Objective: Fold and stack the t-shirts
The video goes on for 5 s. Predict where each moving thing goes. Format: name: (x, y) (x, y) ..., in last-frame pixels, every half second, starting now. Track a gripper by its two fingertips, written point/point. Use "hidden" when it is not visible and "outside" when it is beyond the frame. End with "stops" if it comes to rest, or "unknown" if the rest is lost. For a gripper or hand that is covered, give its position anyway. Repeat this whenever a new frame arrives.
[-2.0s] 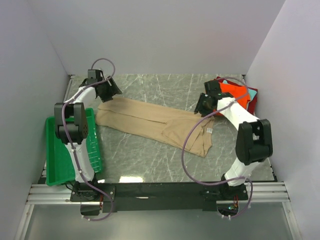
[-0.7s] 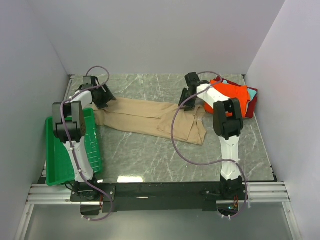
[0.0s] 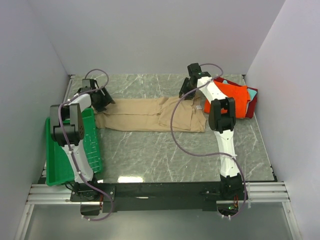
tan t-shirt: (152, 115) (152, 115) (152, 115) (152, 115) (152, 114) (153, 115) (153, 120) (153, 120) (153, 120) (153, 122) (155, 124)
robot's left gripper: (106, 109)/(115, 103) (111, 112)/(119, 106) (109, 112)/(118, 106) (110, 113)/(119, 107) (112, 116)/(121, 110) (119, 127)/(128, 121) (118, 138)/(128, 131) (118, 136)/(128, 129) (118, 139)/(128, 133) (121, 143)/(132, 138) (133, 152)/(143, 147)
robot's right gripper: (180, 97)/(185, 99) (185, 86)/(190, 89) (179, 92)/(185, 94) (178, 111)/(184, 113) (179, 105)/(185, 106) (179, 98)/(184, 100) (178, 97)/(184, 100) (176, 97)/(182, 100) (173, 108)/(179, 110) (172, 106)/(178, 108) (170, 98)/(176, 101)

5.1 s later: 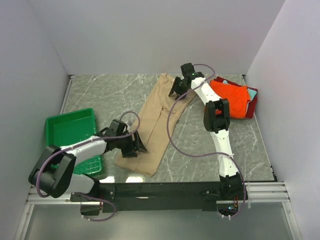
tan t-shirt: (155, 125) (157, 127) (157, 127) (158, 127) (159, 128) (161, 128) stops
robot's left gripper: (137, 156)/(147, 151) (139, 157)/(149, 153) (138, 154)/(148, 151) (134, 162)/(145, 160) (141, 166)/(152, 164) (149, 171)/(160, 171) (142, 163)/(154, 163) (132, 169)/(144, 168) (129, 171)/(141, 170) (130, 171)/(141, 170) (131, 174)/(138, 173)
robot's right gripper: (169, 96)/(175, 99) (166, 93)/(172, 97) (167, 101)/(174, 103) (170, 111)/(177, 113) (171, 111)/(178, 113) (171, 107)/(177, 108) (175, 109)/(183, 110) (171, 160)/(179, 160) (173, 173)/(180, 173) (176, 177)/(181, 178) (175, 179)/(175, 179)

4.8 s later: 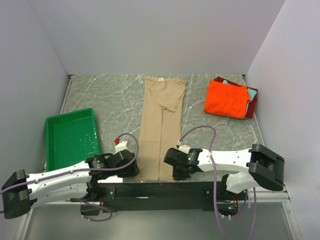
tan t-shirt: (162, 128) (162, 128) (162, 128) (162, 128) (162, 120) (162, 114) (162, 109) stops
robot's left gripper: (131, 172)/(139, 171) (131, 176)/(136, 175) (136, 176)/(137, 175) (136, 173)/(136, 173) (144, 151)/(144, 151) (147, 126)/(147, 126) (150, 108)/(150, 108) (147, 104)/(147, 104) (145, 104)/(145, 104) (138, 102)/(147, 98) (133, 122)/(143, 119)
robot's right gripper: (175, 179)/(176, 179) (175, 179)/(175, 179) (175, 179)/(175, 179) (176, 177)/(176, 177) (172, 159)/(172, 159) (178, 133)/(178, 133) (179, 120)/(179, 120) (178, 108)/(178, 108) (178, 108)/(178, 108) (175, 106)/(184, 108) (179, 127)/(186, 129)

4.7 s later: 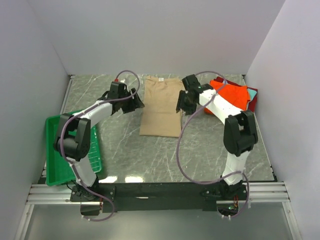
tan t-shirt: (162, 107) (162, 107) (162, 107) (162, 107) (162, 107) (162, 107) (162, 109) (162, 113) (162, 122) stops
robot's left gripper: (135, 109)/(144, 106) (133, 129)/(142, 126) (135, 132)/(144, 129) (136, 134)/(144, 132) (139, 135)/(142, 133) (142, 133)/(142, 133) (139, 133)/(139, 133) (137, 133)/(137, 133) (132, 137)/(132, 137) (140, 122)/(140, 122) (143, 107)/(143, 107)
robot's right gripper: (178, 112)/(185, 114) (179, 133)/(185, 135) (178, 135)/(182, 136) (179, 137)/(180, 138) (179, 138)/(179, 138) (179, 138)/(179, 138) (180, 138)/(180, 138) (183, 138)/(183, 138) (182, 148)/(182, 148) (187, 134)/(187, 134) (187, 114)/(187, 114)

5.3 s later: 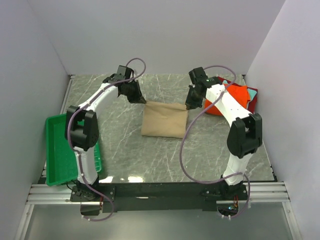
tan t-shirt: (165, 119) (165, 118) (165, 118) (165, 118) (165, 118) (165, 118) (164, 117) (166, 115) (174, 111) (188, 107) (203, 99)
robot's left gripper: (145, 102)/(145, 102) (146, 101)/(146, 101) (141, 101)/(147, 98) (138, 108)/(147, 103) (139, 116)/(147, 112) (144, 116)/(146, 115) (145, 118)/(145, 118) (143, 118)/(149, 115) (140, 118)/(149, 113) (138, 121)/(147, 117) (138, 122)/(147, 118)
robot's right gripper: (188, 109)/(188, 109) (187, 109)/(187, 109) (183, 104)/(191, 106) (181, 116)/(190, 119) (181, 121)/(189, 125) (180, 119)/(187, 123) (177, 118)/(183, 122) (178, 119)/(178, 119) (187, 106)/(187, 106) (201, 100)/(201, 100) (213, 88)/(213, 88)

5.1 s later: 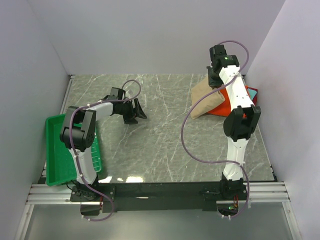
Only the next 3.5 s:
tan t-shirt: (206, 97) (210, 89) (218, 89) (223, 93) (224, 96) stops
robot's left gripper: (138, 123)/(146, 118) (138, 123)/(146, 118) (138, 123)/(147, 118) (137, 124)/(146, 119) (134, 115)/(144, 110) (130, 104)/(141, 100) (119, 104)/(131, 100) (114, 108)/(126, 103)
robot's right gripper: (214, 88)/(214, 88) (216, 82)/(216, 82) (227, 81)/(227, 81) (237, 89)/(237, 89) (237, 97)/(251, 100) (226, 92)/(241, 96) (191, 117)/(204, 118) (199, 115)/(212, 118)

